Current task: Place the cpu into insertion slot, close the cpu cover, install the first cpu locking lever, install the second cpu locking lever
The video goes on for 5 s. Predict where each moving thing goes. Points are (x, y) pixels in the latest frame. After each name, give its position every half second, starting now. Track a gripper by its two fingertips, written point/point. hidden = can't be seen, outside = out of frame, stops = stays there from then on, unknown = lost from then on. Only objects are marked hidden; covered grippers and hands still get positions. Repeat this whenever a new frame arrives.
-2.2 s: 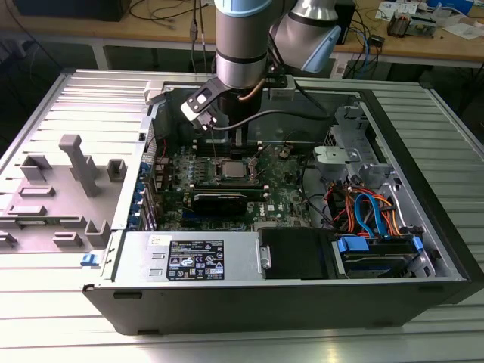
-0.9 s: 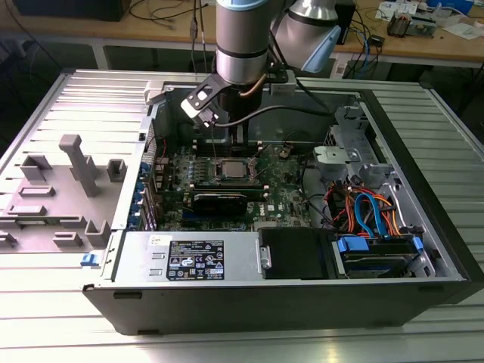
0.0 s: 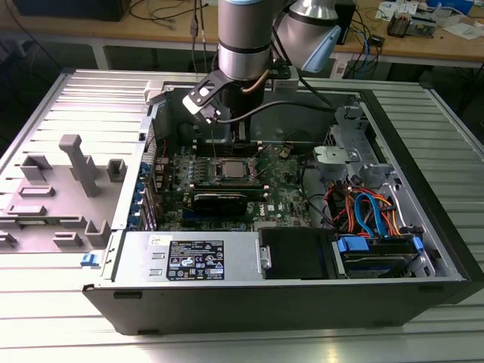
gripper: (238, 153)/(238, 153) (243, 154)/(243, 153) (244, 151)/(244, 151) (251, 151)/(251, 151) (255, 150)/(255, 150) (258, 149)/(258, 149) (265, 150)/(265, 149) (271, 150)/(271, 149) (276, 149)/(276, 149) (281, 149)/(281, 149) (282, 150)/(282, 150)

